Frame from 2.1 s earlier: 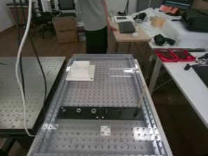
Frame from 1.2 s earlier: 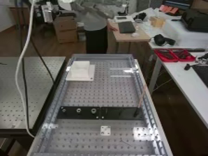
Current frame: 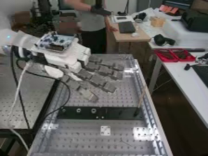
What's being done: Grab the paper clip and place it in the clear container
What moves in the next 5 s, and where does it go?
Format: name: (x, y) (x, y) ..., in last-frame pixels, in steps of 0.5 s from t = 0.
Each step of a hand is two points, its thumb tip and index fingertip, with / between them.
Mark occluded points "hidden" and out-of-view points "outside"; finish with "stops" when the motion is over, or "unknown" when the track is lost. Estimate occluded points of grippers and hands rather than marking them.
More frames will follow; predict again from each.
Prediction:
five-fingered robot hand: (101, 62)/(124, 68) (103, 83)/(118, 89) (105, 97)/(113, 100) (109, 104)/(116, 105) (112, 111)/(119, 112) (114, 117)/(121, 117) (113, 124)/(120, 125) (113, 123)/(120, 125) (113, 122)/(119, 123) stops
human hand in black glove on the left: (107, 10)/(111, 13) (108, 17)/(113, 19) (111, 22)/(116, 24) (113, 26)/(118, 28) (114, 29)/(119, 31) (115, 32)/(120, 35) (114, 34)/(119, 37) stops
bare human hand on the right: (110, 30)/(117, 30) (108, 31)/(115, 31) (108, 31)/(114, 31) (107, 30)/(113, 30) (105, 28)/(111, 30) (105, 28)/(110, 30) (106, 30)/(113, 31) stops

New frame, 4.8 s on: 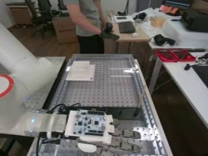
five-fingered robot hand: (113, 122)/(118, 123) (113, 122)/(119, 122) (113, 122)/(118, 123) (113, 122)/(118, 123) (112, 114)/(118, 114) (108, 80)/(113, 78) (109, 35)/(113, 30) (112, 29)/(117, 24) (121, 46)/(126, 43) (127, 58)/(132, 56) (128, 62)/(133, 60)
human hand in black glove on the left: (115, 34)/(120, 37) (115, 34)/(120, 38) (114, 35)/(119, 38) (114, 34)/(119, 37) (114, 28)/(119, 30) (112, 13)/(118, 14) (111, 6)/(116, 7) (112, 7)/(117, 8) (114, 13)/(119, 14) (116, 17)/(121, 19) (115, 18)/(120, 20)

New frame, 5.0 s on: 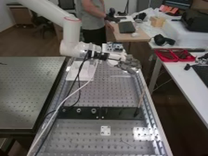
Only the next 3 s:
five-fingered robot hand: (128, 62)/(133, 60) (127, 60)/(133, 58) (126, 41)/(135, 38) (125, 25)/(138, 21) (124, 23)/(140, 18) (123, 21)/(140, 17) (121, 20)/(138, 16)
human hand in black glove on the left: (115, 18)/(120, 20) (115, 15)/(119, 17) (114, 7)/(119, 8) (113, 0)/(118, 0) outside outside outside
bare human hand on the right: (108, 30)/(114, 31) (111, 27)/(118, 27) outside outside outside outside outside

